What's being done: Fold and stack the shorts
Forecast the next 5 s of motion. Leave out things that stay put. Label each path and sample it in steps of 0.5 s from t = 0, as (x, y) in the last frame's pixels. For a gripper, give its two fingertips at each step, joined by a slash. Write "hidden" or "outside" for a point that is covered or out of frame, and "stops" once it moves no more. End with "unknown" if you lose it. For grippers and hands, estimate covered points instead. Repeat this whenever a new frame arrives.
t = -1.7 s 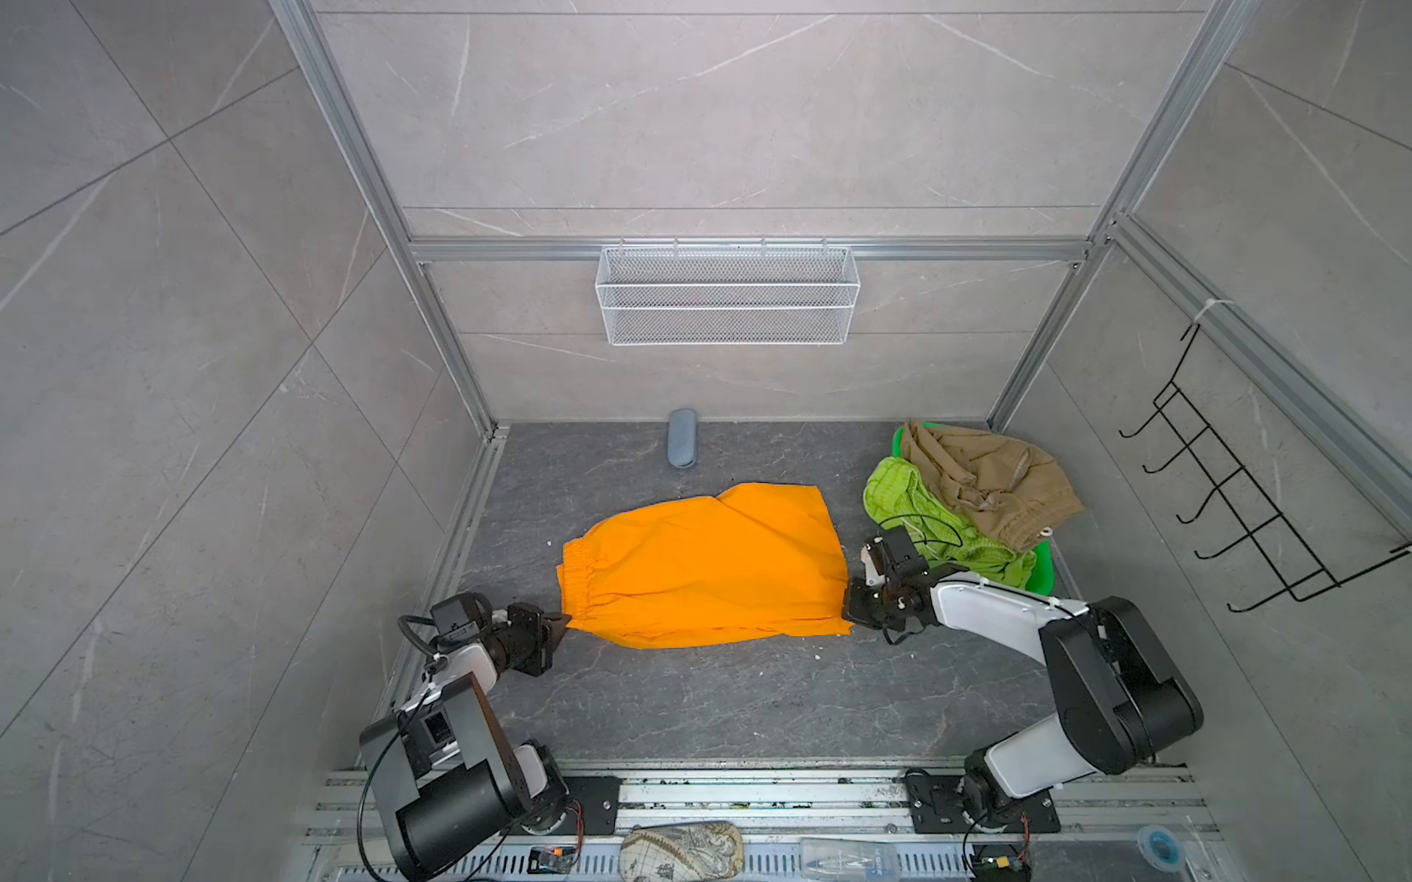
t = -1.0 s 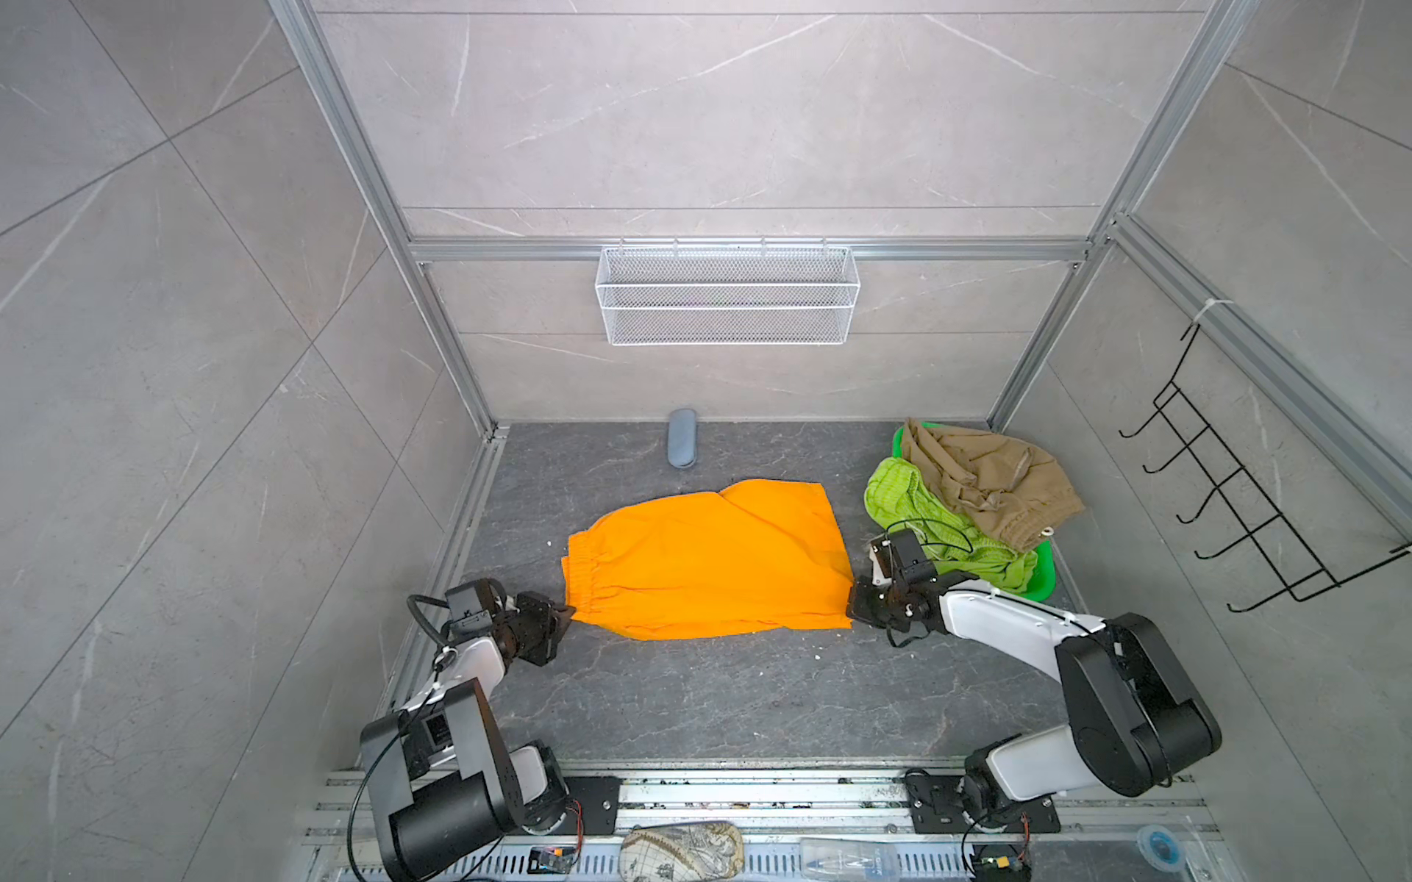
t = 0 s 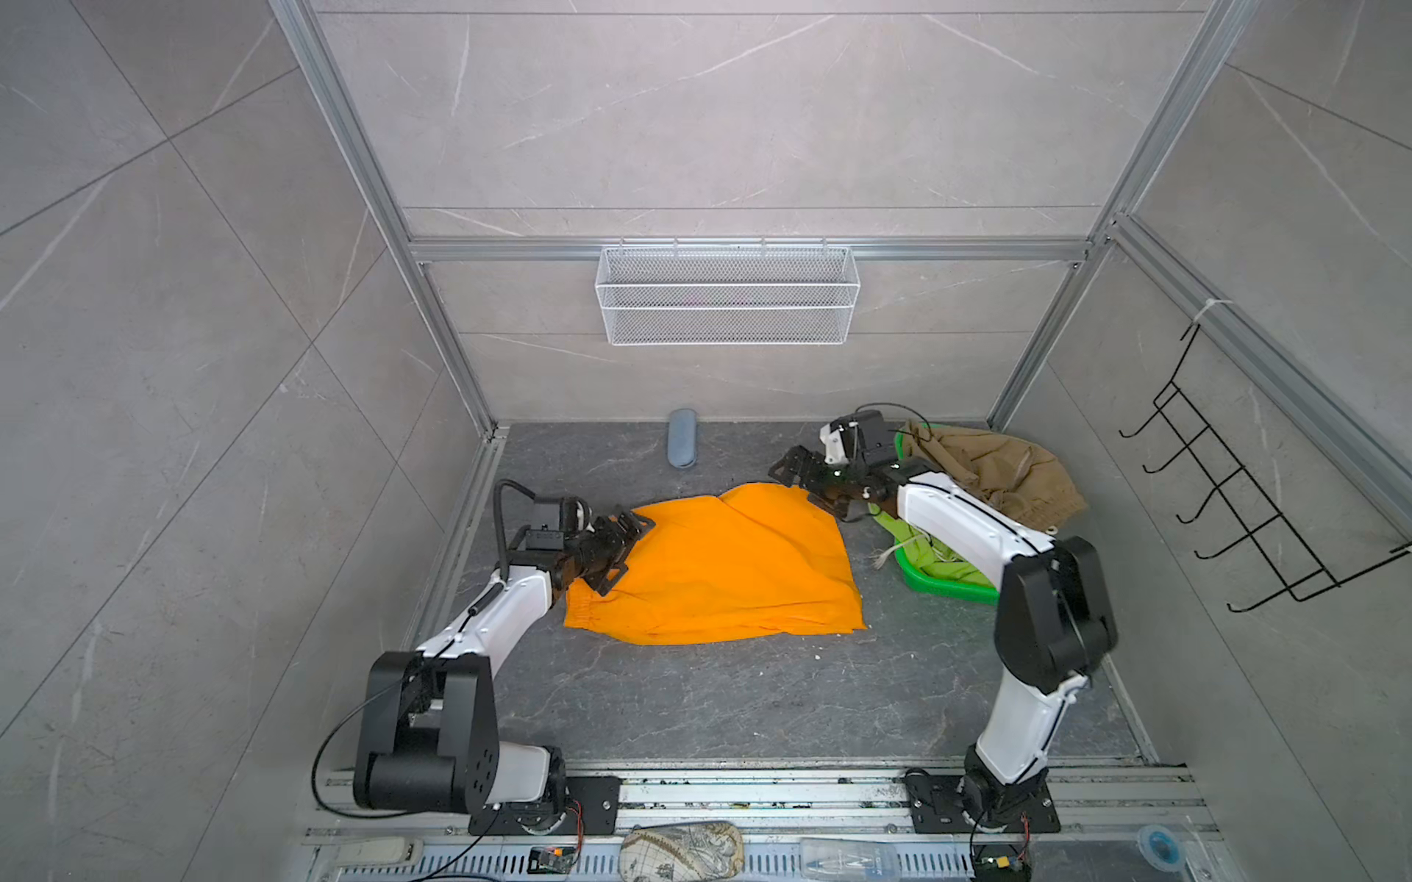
robot's left gripper: (626, 567)/(650, 525) (609, 606)/(630, 561) (602, 604)/(623, 559) (586, 550)/(619, 513) (594, 588)/(626, 548) (573, 562)/(602, 522) (512, 542)/(555, 511) (527, 575)/(570, 547) (537, 575)/(573, 552) (566, 559)/(569, 558) (586, 519)/(589, 518)
robot's right gripper: (768, 473)/(805, 497) (716, 484)/(747, 509) (760, 466)/(791, 488) (748, 473)/(785, 491) (763, 568)/(804, 584) (787, 561)/(829, 575) (793, 542)/(844, 543) (820, 505)/(880, 501) (841, 498)/(904, 498) (827, 503)/(887, 505) (786, 534)/(838, 539)

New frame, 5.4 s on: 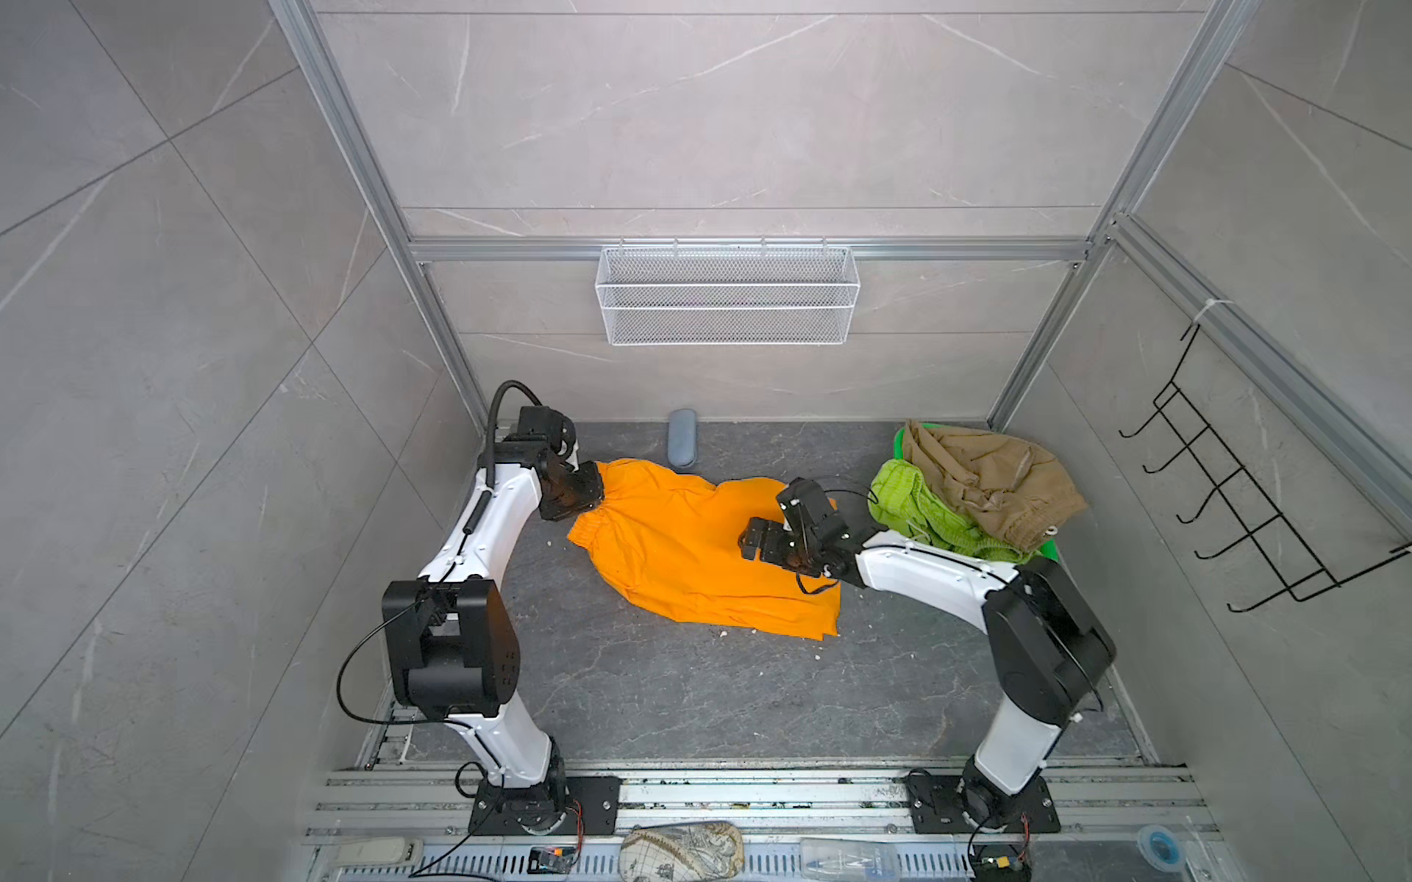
orange shorts: (704, 549) (709, 558) (709, 557) (707, 552) (700, 544) (694, 540) (688, 537) (677, 532) (666, 524) (679, 523) (693, 525)
robot's left gripper: (595, 502)/(598, 501) (596, 522)/(599, 520) (601, 533)/(603, 531) (587, 520)/(589, 518) (588, 517)/(590, 515) (574, 517)/(575, 514) (572, 515)/(573, 513) (567, 512)/(569, 509) (563, 482)/(565, 480) (603, 465)/(606, 464) (669, 475)/(672, 474)
robot's right gripper: (738, 540)/(784, 553) (679, 492)/(717, 511) (656, 482)/(693, 500) (665, 475)/(706, 490) (658, 585)/(702, 595) (650, 592)/(694, 602) (629, 562)/(673, 573) (647, 581)/(690, 591) (757, 519)/(796, 542) (730, 538)/(770, 557) (714, 540)/(755, 558)

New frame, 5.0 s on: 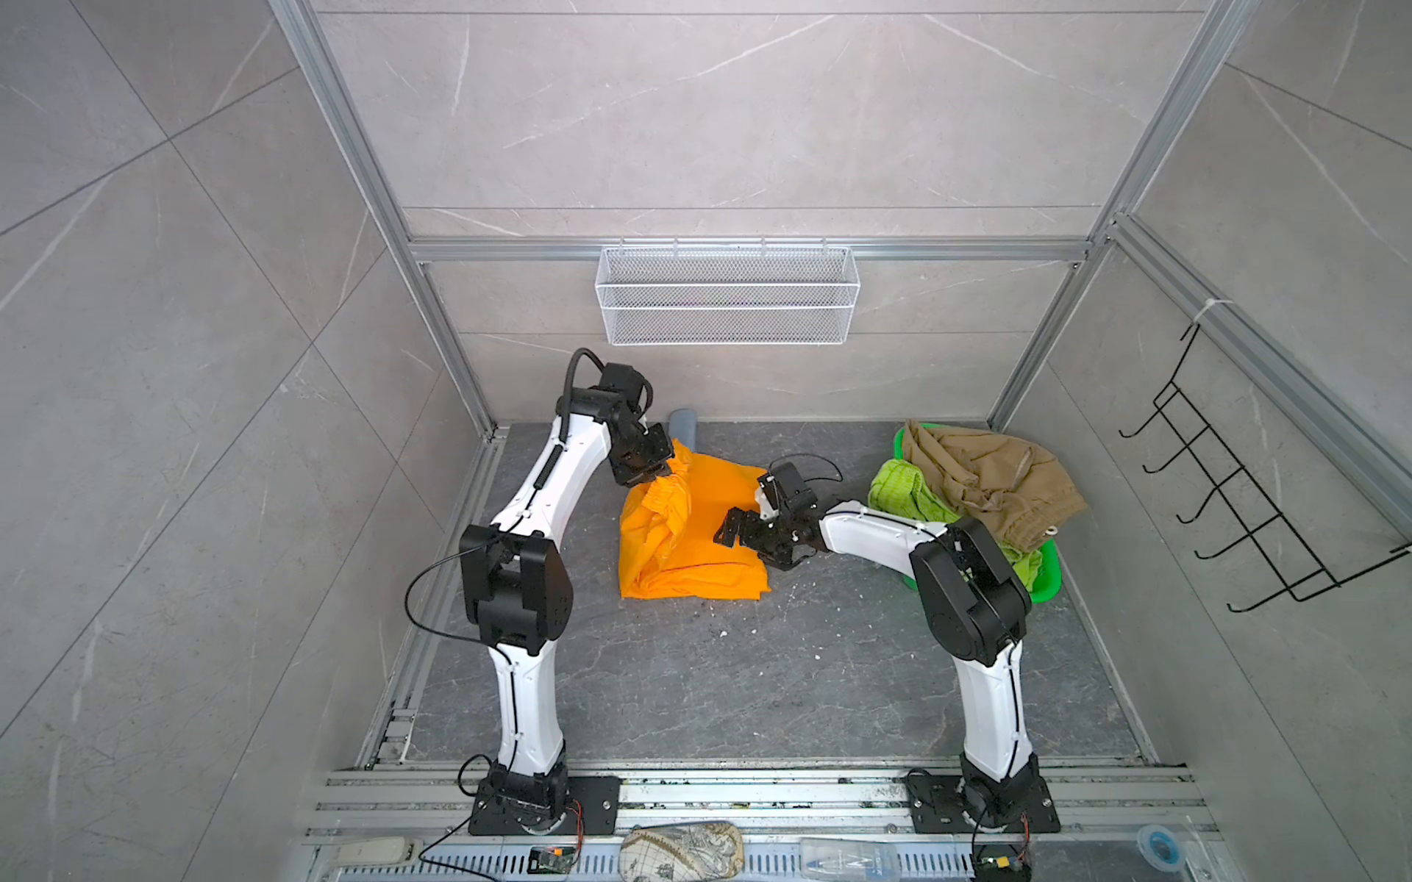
orange shorts: (693, 525) (696, 527) (700, 529) (704, 531) (712, 533) (715, 534) (719, 532) stops
robot's left gripper: (669, 475)/(672, 474) (709, 499)/(724, 487) (654, 467)/(680, 431) (665, 568)/(682, 526) (662, 565)/(681, 525) (679, 466)/(693, 429) (667, 489)/(676, 450) (653, 483)/(666, 446) (656, 505)/(679, 473) (663, 534)/(691, 504) (668, 538)/(688, 526)
robot's right gripper: (714, 540)/(755, 558) (722, 542)/(761, 561) (745, 488)/(788, 507) (686, 508)/(725, 529) (734, 504)/(773, 525) (711, 456)/(740, 483) (724, 473)/(753, 500) (744, 482)/(778, 502) (712, 553)/(751, 565) (730, 561)/(772, 570) (796, 490)/(853, 491)

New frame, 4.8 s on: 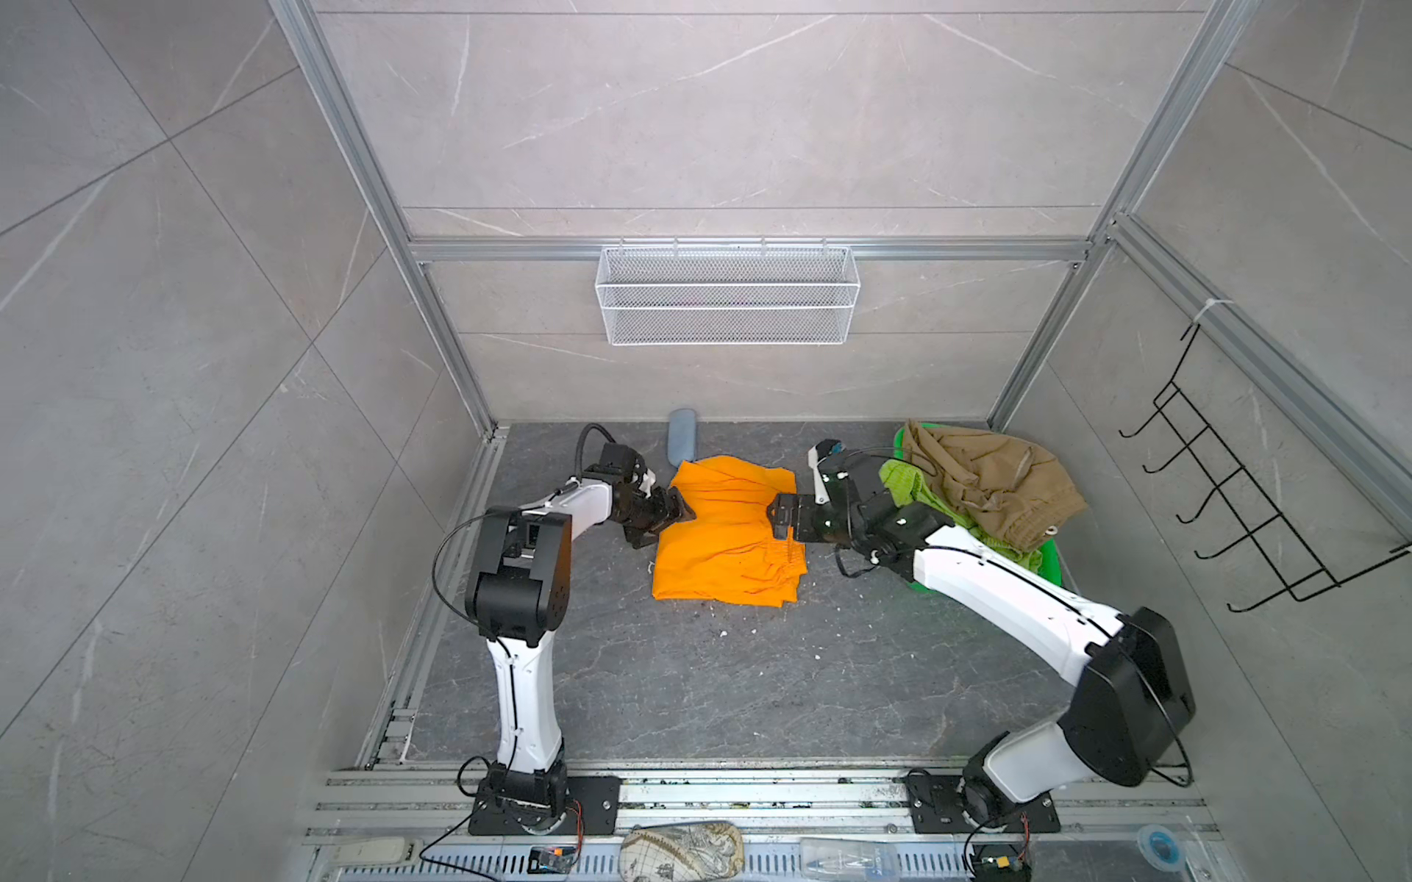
orange shorts: (728, 534) (728, 534) (644, 536) (552, 519) (534, 512) stops
brown drawstring shorts: (993, 481) (993, 481) (993, 481) (993, 481) (993, 481) (993, 481) (993, 481) (993, 481) (988, 481) (986, 481) (984, 443)
robot's left gripper: (665, 537)/(694, 517) (673, 539)/(674, 538) (585, 526)/(586, 526) (497, 509)/(498, 509) (475, 512)/(476, 511) (450, 496)/(501, 482) (594, 427)/(647, 436) (773, 425)/(818, 463) (800, 439)/(841, 480) (807, 443)/(849, 482) (748, 446)/(798, 474)
robot's right gripper: (769, 511)/(820, 513) (814, 472)/(873, 475) (771, 497)/(825, 494) (722, 519)/(776, 502) (723, 519)/(778, 496) (757, 505)/(816, 487) (874, 465)/(937, 476) (943, 493)/(989, 525) (944, 488)/(977, 515) (961, 481)/(963, 482) (936, 340)/(938, 341)

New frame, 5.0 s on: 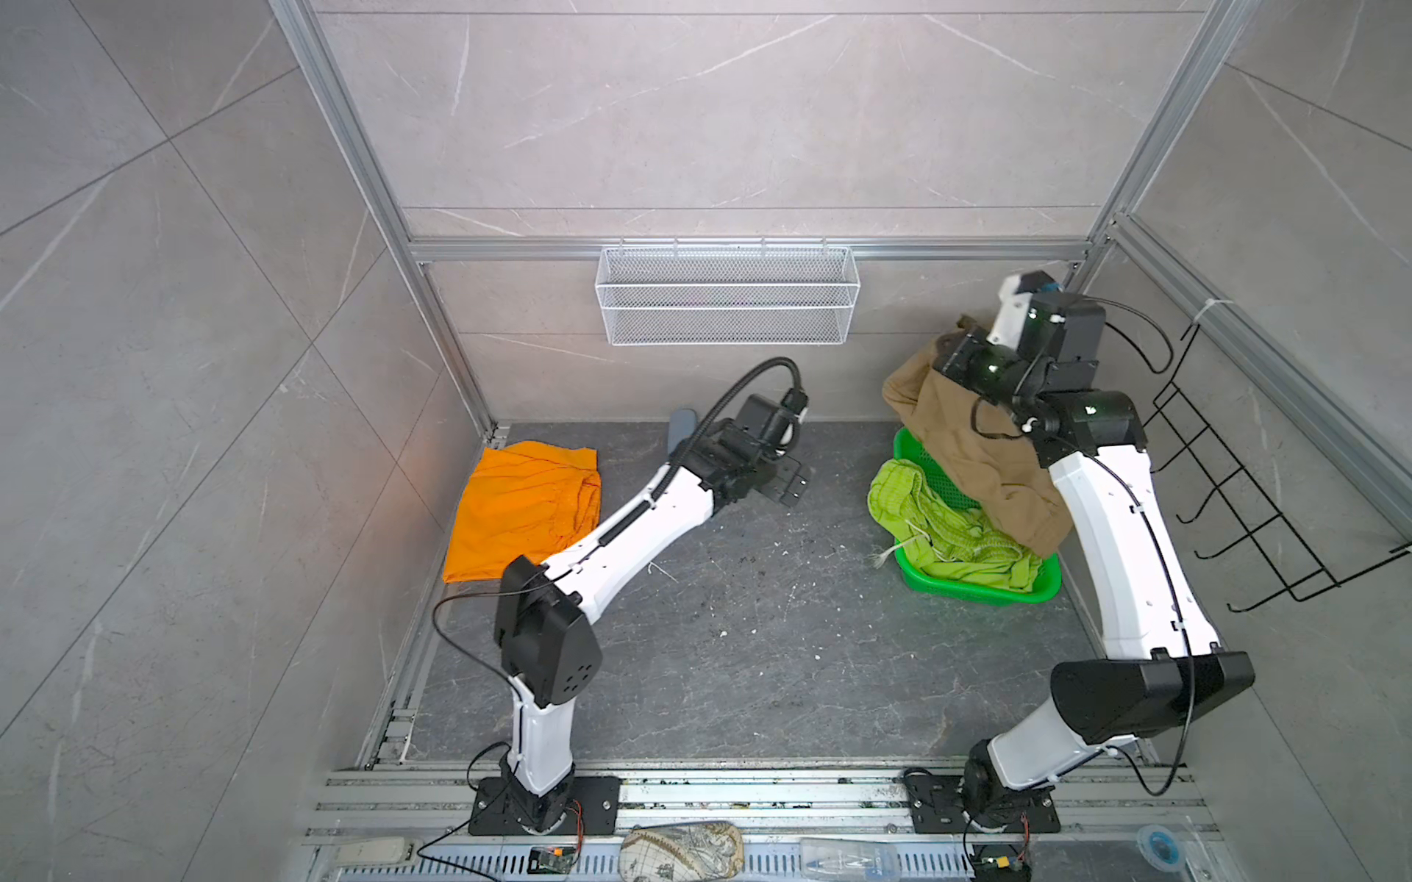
brown drawstring shorts: (984, 443) (839, 517) (808, 528) (806, 524) (804, 521) (743, 531) stops
robot's left gripper: (748, 446)/(799, 474) (609, 471)/(667, 469) (635, 501)/(689, 496) (732, 514)/(785, 520) (721, 510)/(775, 515) (554, 482)/(603, 454) (591, 537)/(631, 504) (601, 584)/(642, 552) (620, 583)/(637, 564) (632, 569)/(633, 568) (626, 478)/(627, 477)
robot's right gripper: (936, 340)/(938, 342) (732, 394)/(773, 394) (818, 502)/(874, 508) (898, 517)/(945, 535) (903, 497)/(905, 499) (677, 518)/(695, 517) (739, 497)/(789, 506) (779, 532)/(828, 542) (778, 532)/(827, 540) (791, 534)/(829, 542) (781, 601)/(785, 602)

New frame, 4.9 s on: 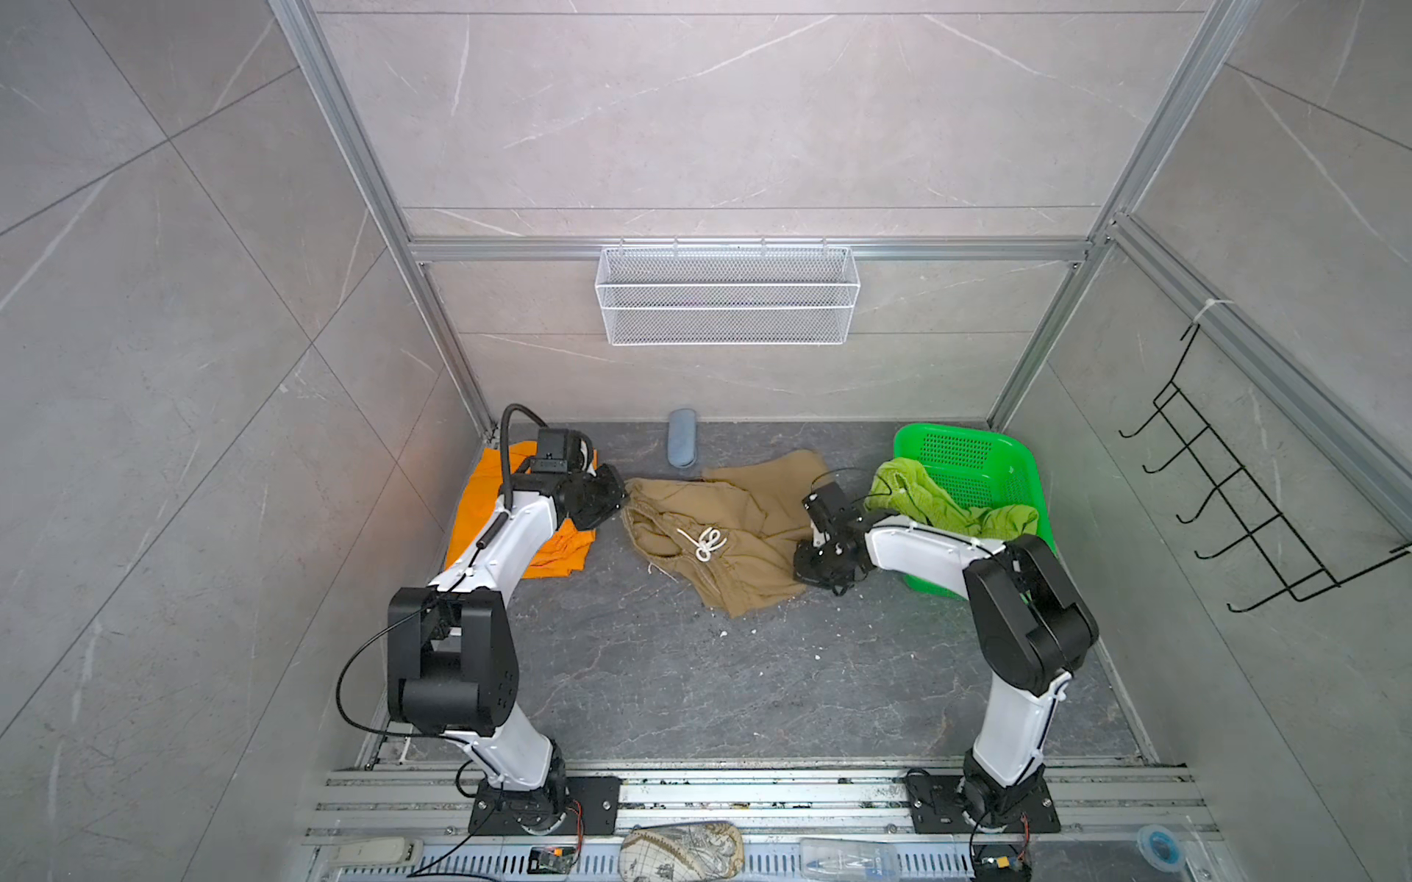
brown drawstring shorts: (733, 527) (731, 541) (729, 550) (718, 555) (699, 564) (703, 564) (704, 567) (704, 561) (726, 571) (708, 584) (708, 584)
robot's left gripper: (626, 499)/(627, 498) (633, 463)/(634, 463) (627, 479)/(628, 479) (601, 483)/(603, 482) (585, 452)/(587, 452) (585, 454)/(586, 454) (583, 458)/(585, 458) (583, 454)/(585, 454) (585, 452)/(587, 451) (588, 479)/(589, 479) (587, 478)/(589, 478)
robot's right gripper: (800, 579)/(803, 580) (777, 531)/(827, 544) (794, 515)/(841, 527) (801, 524)/(835, 531) (798, 595)/(839, 604) (742, 481)/(785, 496) (689, 505)/(723, 527) (722, 505)/(724, 506) (752, 523)/(774, 529) (783, 523)/(824, 545) (775, 565)/(786, 571)

